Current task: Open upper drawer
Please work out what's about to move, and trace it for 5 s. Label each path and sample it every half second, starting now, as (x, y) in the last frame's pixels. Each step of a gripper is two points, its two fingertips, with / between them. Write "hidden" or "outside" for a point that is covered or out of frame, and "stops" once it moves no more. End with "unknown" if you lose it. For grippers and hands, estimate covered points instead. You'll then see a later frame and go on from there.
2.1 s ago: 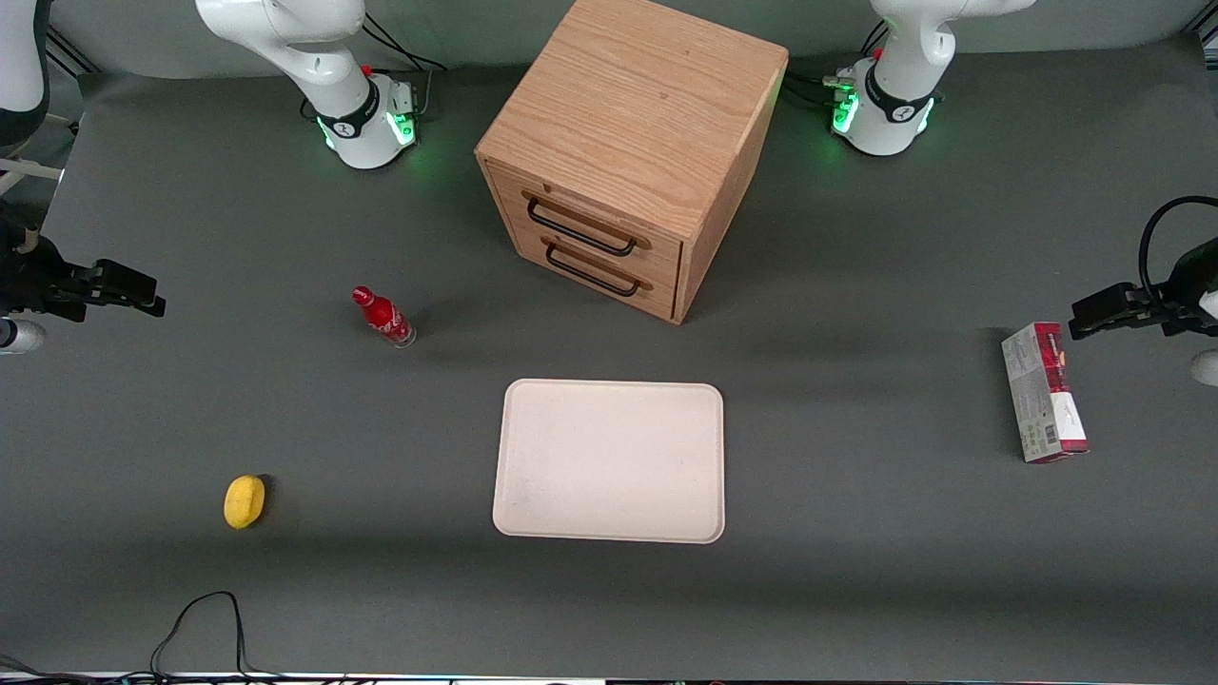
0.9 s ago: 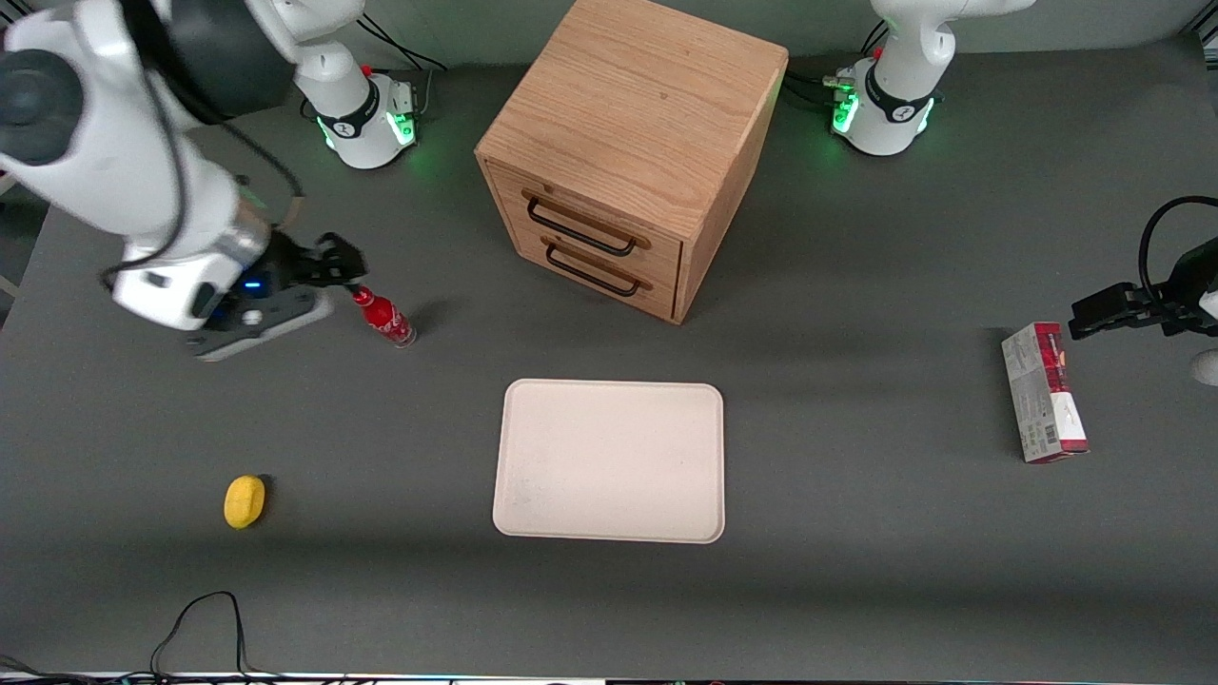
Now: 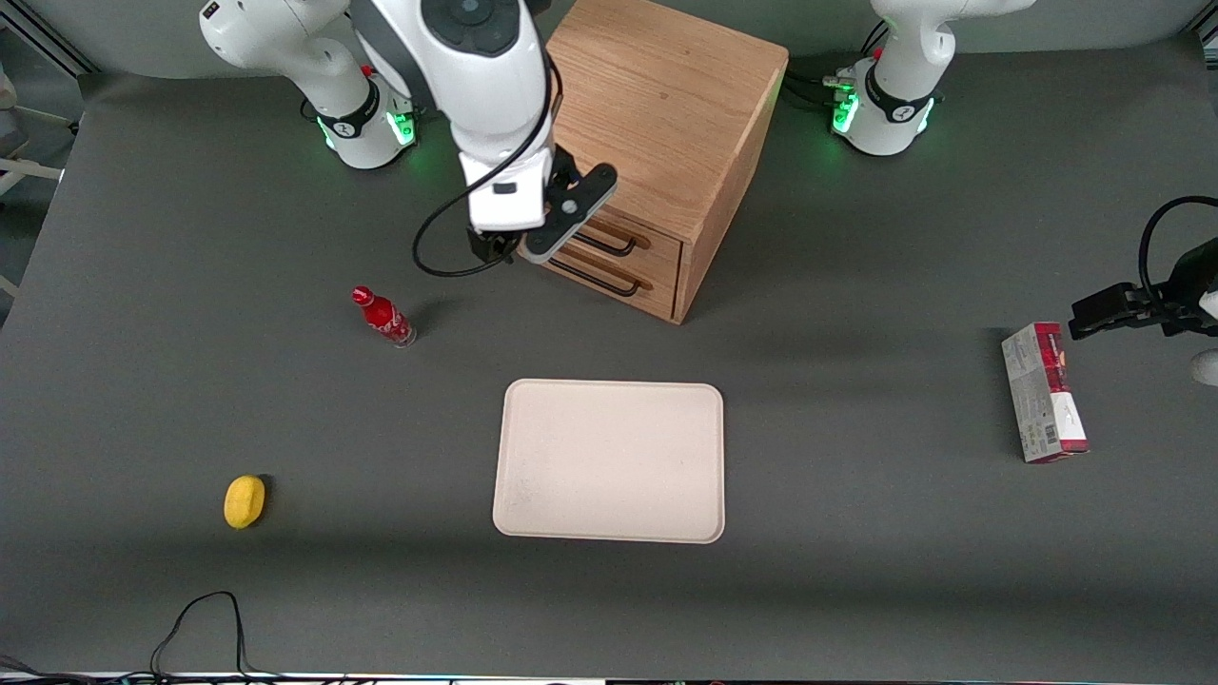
wooden upper drawer with black handle: (620, 154) (620, 154) (620, 154) (620, 154) (620, 154) (620, 154) (620, 154) (620, 155) (616, 160) (611, 170) (595, 199)
gripper: (509, 256)/(556, 209) (524, 259)/(558, 203) (526, 255)/(556, 195) (535, 273)/(564, 217) (544, 278)/(571, 224) (544, 283)/(571, 230) (547, 284)/(572, 231) (550, 286)/(574, 233) (550, 304)/(574, 252) (543, 314)/(569, 262) (527, 337)/(557, 286)

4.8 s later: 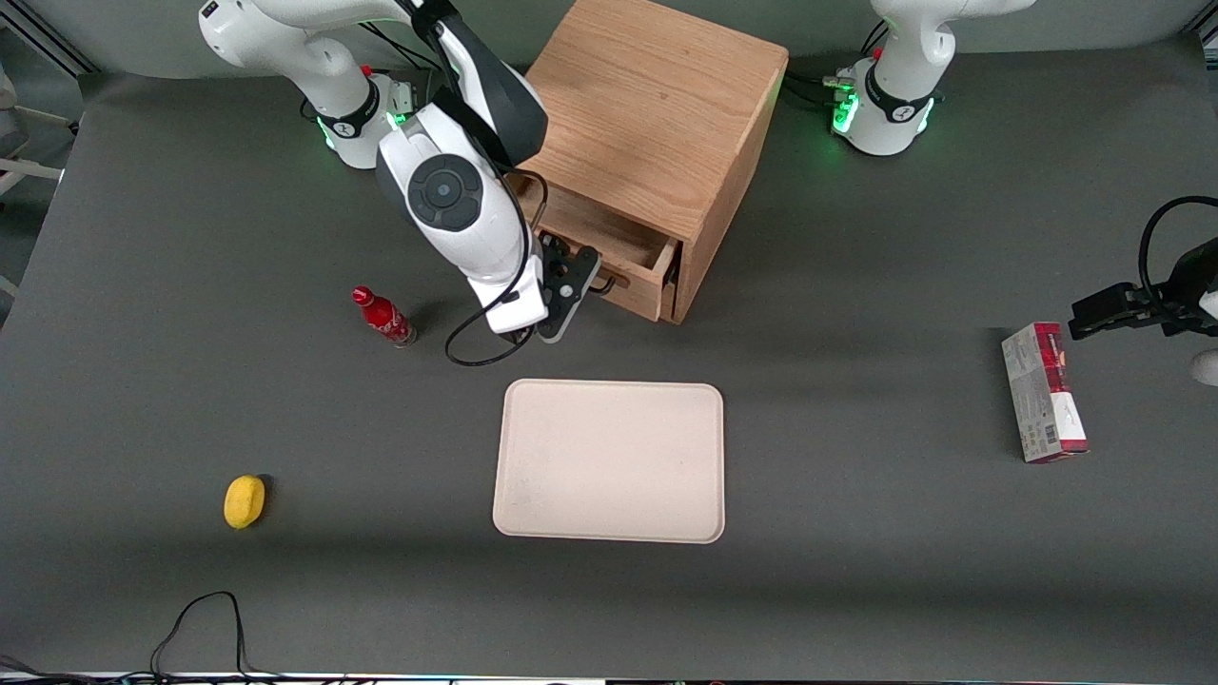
wooden upper drawer with black handle: (601, 186) (588, 213) (576, 236) (563, 259) (555, 274) (550, 283) (545, 293) stops
gripper: (531, 329)/(560, 277) (517, 353)/(549, 302) (497, 379)/(533, 329) (474, 400)/(513, 351) (458, 416)/(499, 368) (442, 432)/(485, 385) (440, 435)/(483, 387) (406, 422)/(456, 370) (302, 383)/(368, 343) (205, 350)/(277, 326) (121, 332)/(193, 319)

